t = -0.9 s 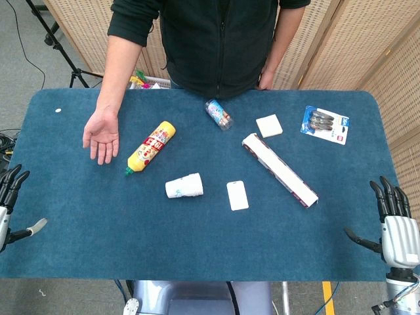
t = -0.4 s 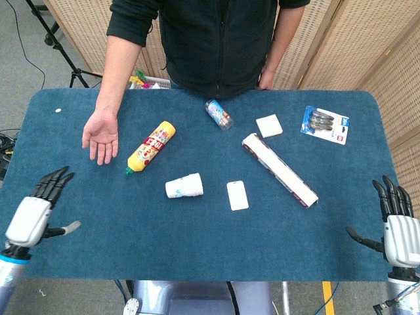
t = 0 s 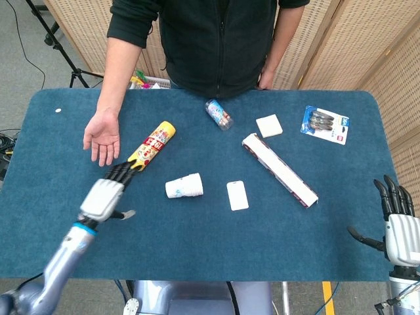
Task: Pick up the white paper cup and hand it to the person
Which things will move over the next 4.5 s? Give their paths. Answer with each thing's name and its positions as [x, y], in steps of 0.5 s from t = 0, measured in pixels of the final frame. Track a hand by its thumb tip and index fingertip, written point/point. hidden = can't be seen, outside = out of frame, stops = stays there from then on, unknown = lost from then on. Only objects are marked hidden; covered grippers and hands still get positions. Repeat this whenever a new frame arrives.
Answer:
white paper cup stack: [184, 186] [184, 186] [184, 186] [185, 186] [179, 174] [139, 148] [94, 134] [96, 138] [102, 139] [103, 138]
left robot hand: [135, 212]/[141, 167] [175, 208]/[191, 168] [185, 200]/[200, 165] [188, 199]/[198, 167] [182, 189]/[185, 156] [145, 165]/[135, 130] [105, 149]/[86, 118] [106, 152]/[88, 121] [106, 154]/[80, 115] [100, 153]/[61, 104]
right robot hand: [348, 228]/[375, 180] [352, 225]/[381, 179] [356, 224]/[387, 177] [357, 224]/[387, 177] [356, 224]/[386, 177] [353, 225]/[382, 178] stops
human hand on the left: [85, 149]/[93, 161] [89, 152]/[98, 164] [90, 154]/[99, 165] [91, 154]/[99, 165] [91, 154]/[100, 165] [91, 154]/[100, 166] [91, 154]/[99, 166] [89, 153]/[97, 164] stops

